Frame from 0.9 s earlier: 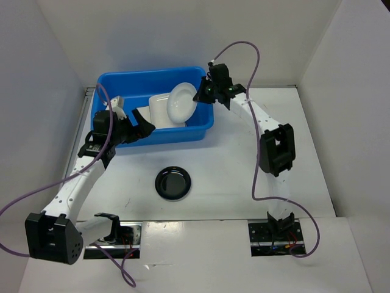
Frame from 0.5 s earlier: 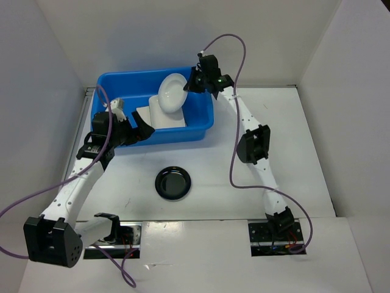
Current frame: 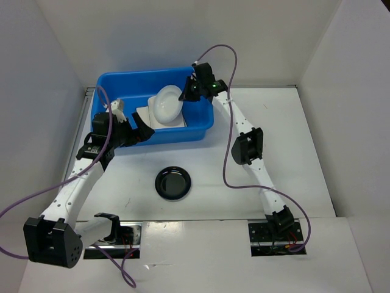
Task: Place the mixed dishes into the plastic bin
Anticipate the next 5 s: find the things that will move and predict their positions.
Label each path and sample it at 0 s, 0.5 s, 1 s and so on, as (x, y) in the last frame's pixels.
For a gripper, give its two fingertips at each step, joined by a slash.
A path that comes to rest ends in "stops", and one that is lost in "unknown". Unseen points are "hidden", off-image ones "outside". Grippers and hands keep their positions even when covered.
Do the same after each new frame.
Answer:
white round plate: (168, 104) (163, 107) (162, 110) stops
black round plate: (173, 183) (173, 183) (173, 183) (173, 183) (173, 183) (173, 183) (173, 183) (172, 184) (169, 183) (181, 136) (182, 110)
robot's left gripper: (137, 135)/(153, 130) (136, 136)/(152, 131) (135, 138)/(152, 133) (136, 138)/(152, 133) (136, 139)/(153, 134) (132, 138)/(149, 134) (130, 131)/(148, 126) (131, 131)/(149, 127) (131, 132)/(149, 128) (119, 131)/(138, 125) (116, 130)/(136, 124)
robot's right gripper: (179, 100)/(179, 100) (177, 106)/(178, 107) (173, 110)/(182, 113) (182, 108)/(195, 110) (203, 122)/(221, 123) (194, 158)/(209, 158) (198, 175)/(207, 175) (188, 179)/(194, 180) (188, 187)/(188, 187) (211, 136)/(211, 136) (199, 104)/(199, 104)

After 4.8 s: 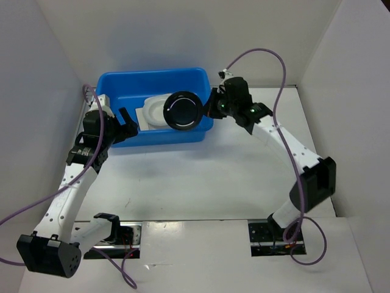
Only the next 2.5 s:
black round plate: (183, 110) (180, 110) (173, 106) (166, 107) (162, 108) (161, 108)
robot's left gripper: (116, 130)/(136, 124) (116, 130)/(136, 124) (115, 130)/(135, 124) (116, 130)/(136, 124) (116, 131)/(136, 124) (105, 128)/(125, 121)
robot's right gripper: (201, 111)/(201, 111) (194, 103)/(194, 103) (188, 104)/(188, 104) (179, 103)/(180, 103) (175, 100)/(187, 100) (195, 96)/(215, 96)

